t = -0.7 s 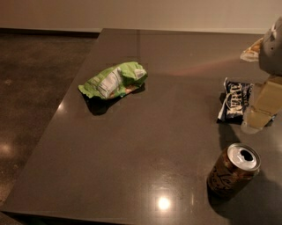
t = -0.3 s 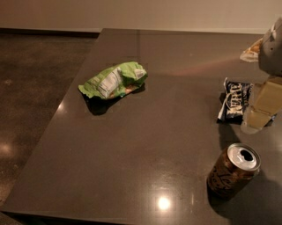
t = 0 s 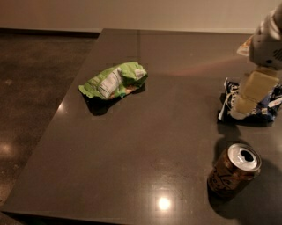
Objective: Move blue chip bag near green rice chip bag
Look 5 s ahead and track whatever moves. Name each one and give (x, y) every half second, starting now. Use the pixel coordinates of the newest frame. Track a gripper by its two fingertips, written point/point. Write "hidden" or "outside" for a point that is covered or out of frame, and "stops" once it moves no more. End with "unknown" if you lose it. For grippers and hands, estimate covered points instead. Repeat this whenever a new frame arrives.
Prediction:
blue chip bag: (250, 102) (250, 102) (250, 102) (250, 102) (250, 102) (250, 100) (250, 99) (244, 95) (225, 88) (205, 80) (187, 76)
robot gripper: (237, 116)/(238, 52) (232, 106)/(237, 52) (234, 105)/(240, 57) (241, 108)/(244, 66) (247, 112)/(248, 78) (246, 110)/(246, 84) (245, 108)/(245, 91) (237, 104)/(238, 93) (217, 93)/(219, 85) (196, 83)/(199, 78) (179, 79)/(182, 74)

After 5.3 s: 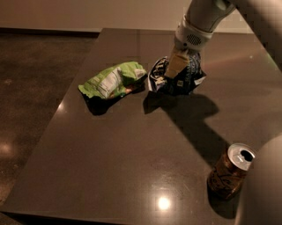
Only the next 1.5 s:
blue chip bag: (176, 75) (169, 74) (169, 76) (169, 78)
robot gripper: (169, 78)/(172, 73) (162, 78)/(165, 72) (161, 83)/(164, 67) (159, 88)/(163, 62)

